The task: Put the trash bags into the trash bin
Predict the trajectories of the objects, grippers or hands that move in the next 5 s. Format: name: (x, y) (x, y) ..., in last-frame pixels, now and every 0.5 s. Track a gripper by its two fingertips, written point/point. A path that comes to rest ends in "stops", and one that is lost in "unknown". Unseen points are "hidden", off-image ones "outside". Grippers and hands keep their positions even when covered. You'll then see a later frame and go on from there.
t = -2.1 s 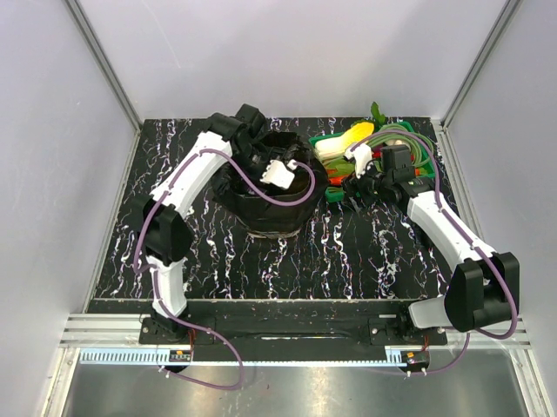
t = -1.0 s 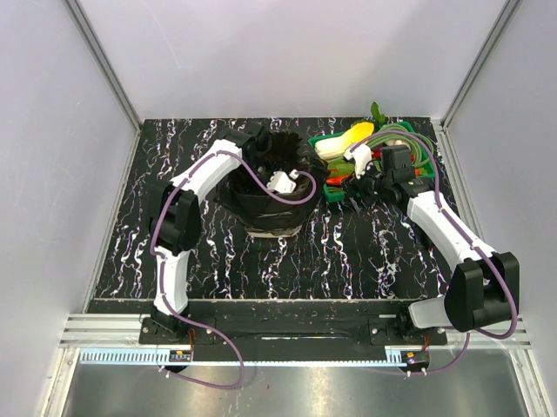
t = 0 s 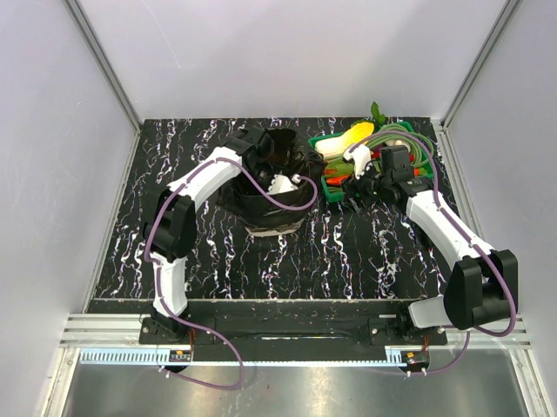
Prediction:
left gripper: (259, 199)/(272, 206) (259, 199)/(272, 206) (261, 198)/(274, 205) (261, 195)/(274, 202) (256, 170)/(271, 173) (259, 176)/(283, 163) (263, 185)/(288, 170) (266, 190)/(290, 175) (270, 196)/(290, 184) (272, 197)/(291, 186) (273, 199)/(292, 189)

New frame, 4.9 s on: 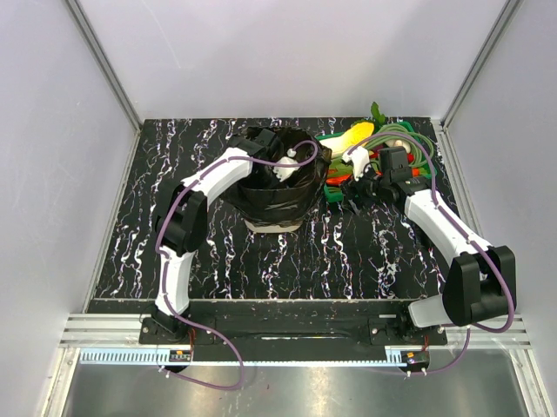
left gripper: (272, 199)/(292, 189) (273, 200)/(292, 190) (273, 202)/(291, 194) (273, 204)/(290, 196) (272, 204)/(290, 197) (272, 204)/(290, 197) (272, 203)/(290, 195) (269, 194)/(288, 183) (261, 187)/(284, 172) (253, 176)/(278, 157) (223, 142)/(244, 125)
right gripper: (358, 213)/(344, 192) (358, 213)/(344, 192) (357, 213)/(343, 192) (357, 214)/(343, 192) (357, 214)/(343, 192) (357, 214)/(343, 192) (357, 215)/(342, 193) (357, 213)/(342, 191) (357, 199)/(343, 180) (357, 179)/(341, 163) (346, 156)/(330, 143)

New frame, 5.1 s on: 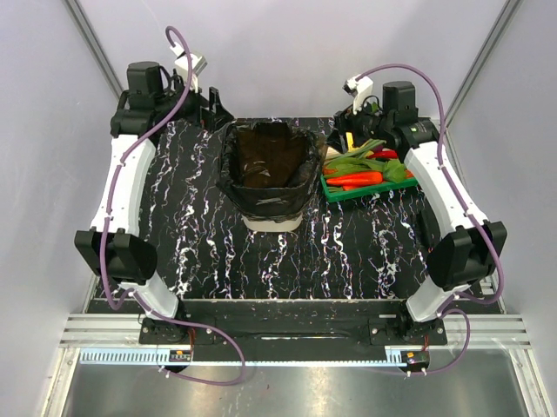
left gripper: (212, 131)/(233, 118) (218, 133)/(237, 122) (222, 131)/(234, 124) (224, 132)/(233, 127) (226, 136)/(232, 132) (225, 141)/(230, 138) (225, 145)/(229, 142) stops
right gripper: (343, 153)/(327, 141) (342, 156)/(327, 144) (342, 159)/(327, 148) (342, 162)/(327, 151) (342, 163)/(326, 153) (339, 163)/(322, 153) (319, 160)/(300, 152) (291, 164)/(272, 162) (290, 181)/(274, 179) (282, 192)/(269, 188) (281, 193)/(268, 189)

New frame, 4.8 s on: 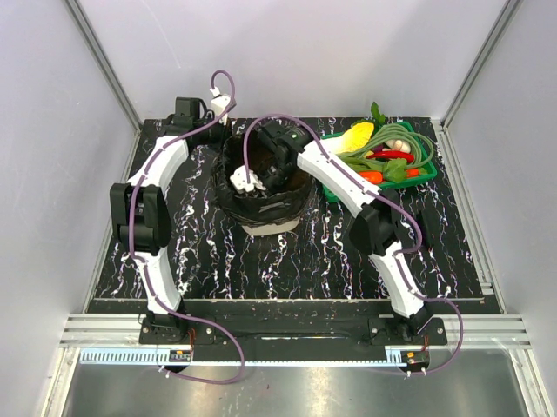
left gripper: (225, 148)/(229, 144) (227, 148)/(231, 145) (227, 149)/(231, 145) (223, 148)/(228, 145) (223, 148)/(227, 144) (223, 148)/(228, 145) (224, 149)/(229, 145) (225, 149)/(230, 146) (225, 149)/(230, 145) (226, 143)/(233, 138) (230, 135)/(241, 129)
right gripper: (279, 195)/(267, 191) (283, 188)/(271, 186) (283, 187)/(270, 186) (276, 195)/(264, 193) (274, 198)/(262, 196) (274, 201)/(262, 199) (274, 203)/(263, 201) (275, 203)/(264, 201) (277, 193)/(264, 191) (292, 166)/(274, 164) (294, 142)/(276, 134)

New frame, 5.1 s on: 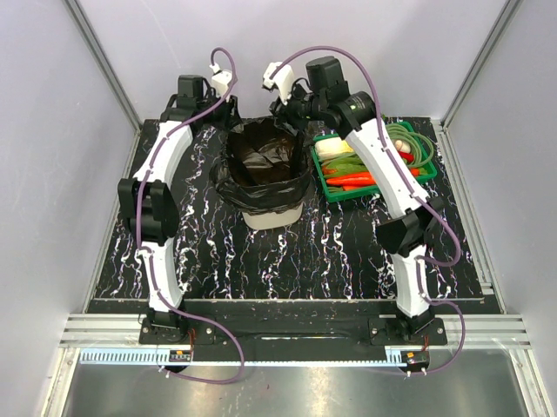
left gripper: (231, 133)/(243, 127) (215, 127)/(229, 117) (205, 126)/(220, 115) (202, 129)/(217, 118) (200, 132)/(215, 121) (201, 136)/(215, 125) (201, 141)/(216, 130) (201, 142)/(216, 130) (199, 140)/(213, 129) (200, 142)/(214, 130) (201, 145)/(215, 134)
right gripper: (294, 135)/(277, 125) (311, 126)/(295, 116) (320, 125)/(305, 116) (321, 133)/(306, 124) (322, 139)/(309, 131) (327, 144)/(312, 135) (333, 147)/(317, 136) (317, 135)/(302, 124) (307, 132)/(295, 123) stops

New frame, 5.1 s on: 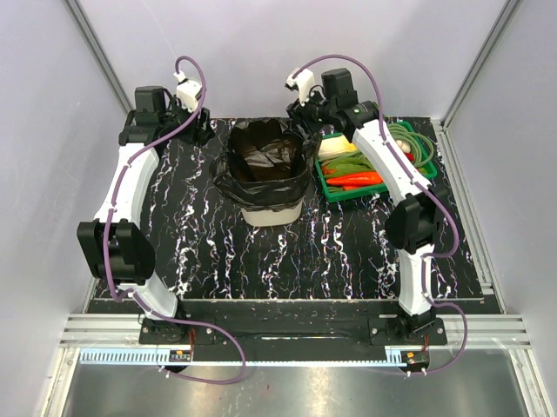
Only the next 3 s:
left gripper: (201, 146)/(215, 135) (201, 148)/(216, 136) (185, 150)/(200, 131) (180, 163)/(192, 141) (181, 164)/(194, 140) (190, 168)/(201, 144) (193, 168)/(204, 143)
right gripper: (308, 136)/(297, 127) (312, 135)/(297, 122) (340, 151)/(329, 126) (373, 162)/(370, 133) (387, 168)/(387, 137) (390, 166)/(392, 135) (392, 163)/(393, 133)

